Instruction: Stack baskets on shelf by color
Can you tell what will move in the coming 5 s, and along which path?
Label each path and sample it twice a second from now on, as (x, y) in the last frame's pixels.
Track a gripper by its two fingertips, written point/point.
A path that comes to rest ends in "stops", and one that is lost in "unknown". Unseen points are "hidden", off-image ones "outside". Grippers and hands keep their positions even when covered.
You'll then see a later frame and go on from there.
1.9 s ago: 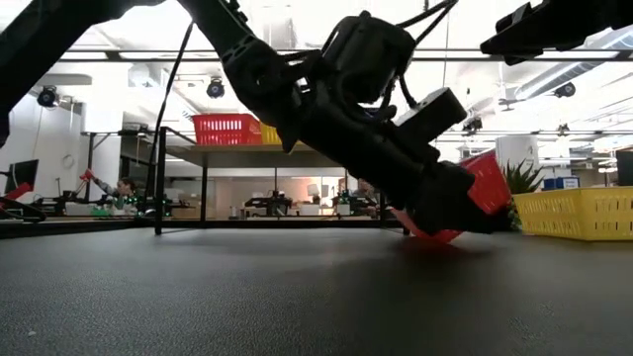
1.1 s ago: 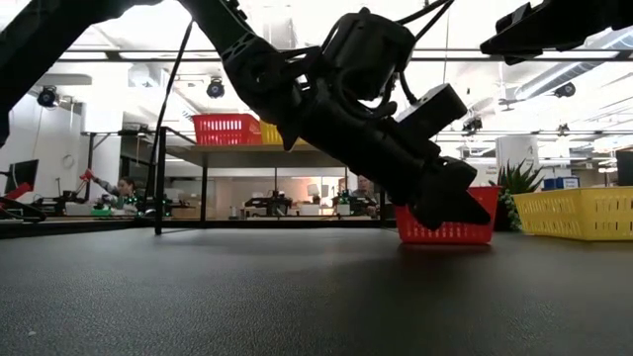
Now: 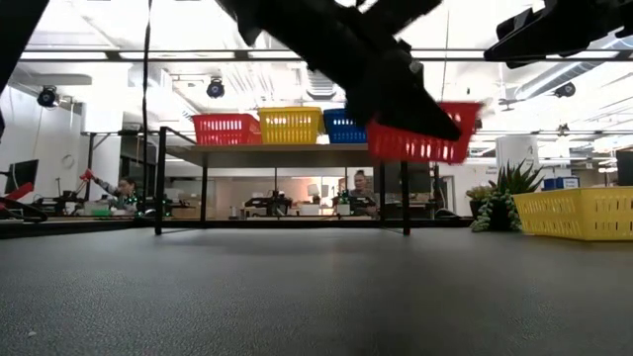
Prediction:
red plastic basket: (423, 132) (375, 49) (317, 0) (260, 12) (239, 41) (239, 66) (239, 91) (239, 102) (235, 105) (233, 106) (231, 107)
left gripper: (460, 136)/(456, 133) (406, 51)/(402, 50) (342, 0)/(339, 0) (280, 9)/(277, 8) (257, 33)/(254, 31) (256, 60)/(253, 58) (255, 88)/(252, 86) (254, 100)/(251, 98) (251, 103)/(248, 101) stops

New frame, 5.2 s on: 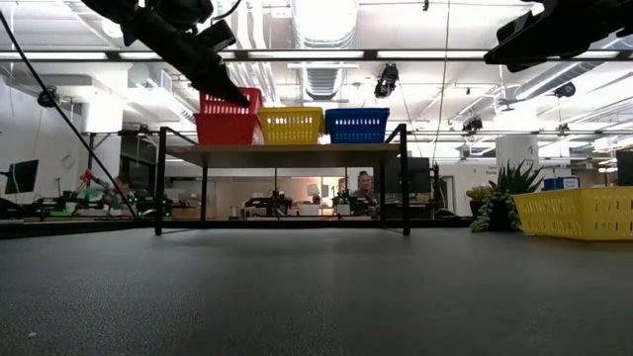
red plastic basket: (230, 108) (226, 127) stops
left gripper: (249, 106)/(246, 104) (250, 95)/(232, 91) (254, 50)/(231, 53) (259, 55)/(249, 62) (253, 70)/(248, 71) (250, 106)/(247, 106) (245, 115)/(243, 115) (244, 111)/(241, 111) (250, 78)/(246, 79) (250, 21)/(246, 22) (245, 3)/(241, 5)
right gripper: (484, 56)/(487, 61) (484, 56)/(487, 61) (484, 56)/(487, 61) (484, 56)/(487, 61) (484, 56)/(487, 61) (484, 56)/(487, 61) (484, 56)/(487, 61) (484, 56)/(487, 61) (483, 56)/(486, 61) (477, 59)/(480, 64) (498, 90)/(495, 93)

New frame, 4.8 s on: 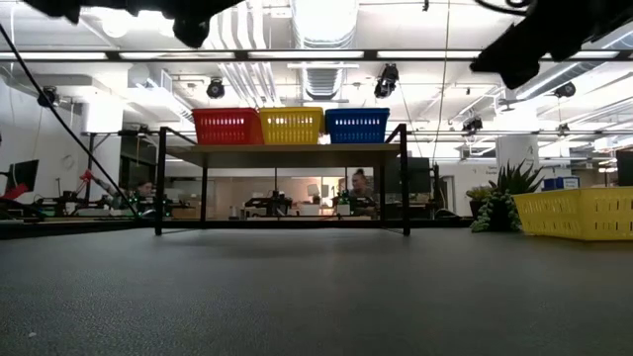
yellow plastic basket: (586, 214) (586, 214) (586, 214) (586, 214) (583, 210) (551, 165) (523, 107) (462, 53) (392, 26) (323, 28) (296, 42)
left gripper: (245, 0)/(241, 0) (244, 8)/(241, 12) (244, 8)/(241, 12) (244, 9)/(241, 13) (244, 10)/(241, 14) (229, 2)/(226, 3) (219, 0)/(216, 0) (215, 19)/(212, 21) (213, 32)/(210, 36) stops
right gripper: (469, 65)/(473, 69) (542, 127)/(529, 129) (629, 174)/(601, 175) (626, 201)/(609, 198) (607, 205)/(602, 201) (550, 143)/(548, 139) (504, 85)/(502, 81) (450, 30)/(448, 28) (384, 3)/(383, 2) (305, 9)/(308, 7) (278, 23)/(281, 20)

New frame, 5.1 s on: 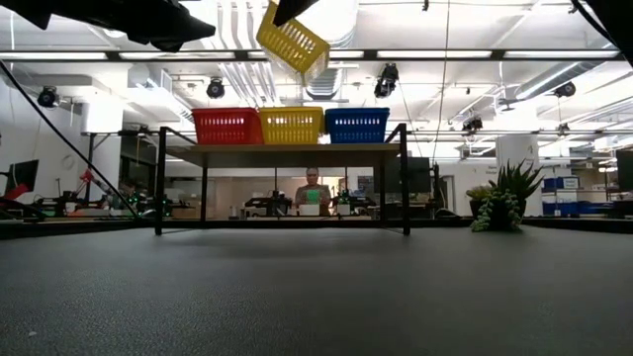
yellow plastic basket: (293, 45) (298, 69) (303, 84) (299, 97) (295, 102) (294, 105) (293, 116) (293, 120) stops
left gripper: (216, 29)/(213, 33) (216, 29)/(213, 33) (217, 24)/(214, 29) (218, 23)/(215, 28) (218, 22)/(215, 27) (218, 21)/(215, 26) (218, 20)/(215, 25) (218, 20)/(215, 25) (218, 19)/(215, 24) (224, 14)/(221, 19) (240, 35)/(236, 41)
right gripper: (275, 26)/(278, 23) (282, 56)/(285, 54) (287, 72)/(290, 70) (289, 79)/(300, 74) (288, 72)/(295, 68) (279, 70)/(283, 68) (270, 84)/(274, 84) (269, 62)/(273, 62) (284, 39)/(288, 41) (331, 31)/(335, 35) (369, 17)/(373, 19)

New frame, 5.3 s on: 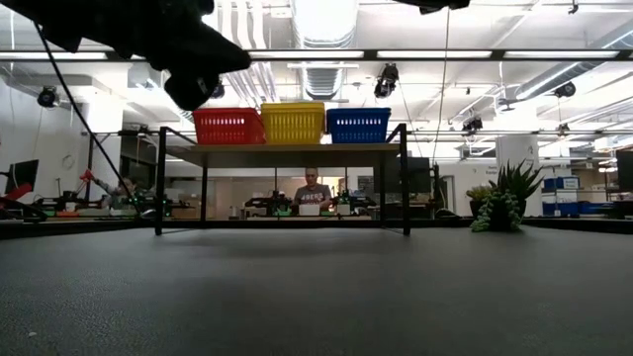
blue plastic basket: hidden hidden hidden hidden hidden hidden hidden hidden (40, 182) (169, 190) (190, 202)
left gripper: (250, 57)/(246, 65) (259, 43)/(255, 52) outside outside outside outside outside outside (24, 196)/(35, 190) (173, 207)/(178, 201) (191, 212)/(196, 206)
right gripper: (386, 0)/(390, 0) (385, 4)/(388, 6) (385, 7)/(388, 11) (386, 10)/(389, 14) (385, 16)/(388, 21) (385, 20)/(388, 25) (385, 26)/(388, 31) (386, 30)/(389, 35) (385, 64)/(389, 67) (384, 102)/(389, 107) (385, 104)/(390, 109)

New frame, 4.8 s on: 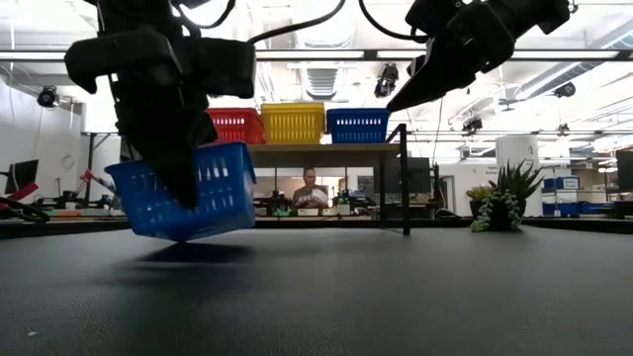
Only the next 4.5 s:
blue plastic basket: (184, 193) (200, 217) (200, 217) (200, 217) (200, 217) (206, 205) (208, 208) (210, 212) stops
left gripper: (190, 210)/(194, 204) (192, 217)/(199, 209) (252, 59)/(245, 57) (259, 0)/(242, 0) outside outside outside outside outside outside
right gripper: (386, 106)/(391, 111) (384, 101)/(389, 106) (341, 107)/(346, 112) (254, 110)/(260, 117) (191, 151)/(204, 161) (171, 197)/(184, 197) (180, 177)/(191, 179) (188, 157)/(198, 162) (197, 137)/(206, 144) (197, 212)/(209, 209)

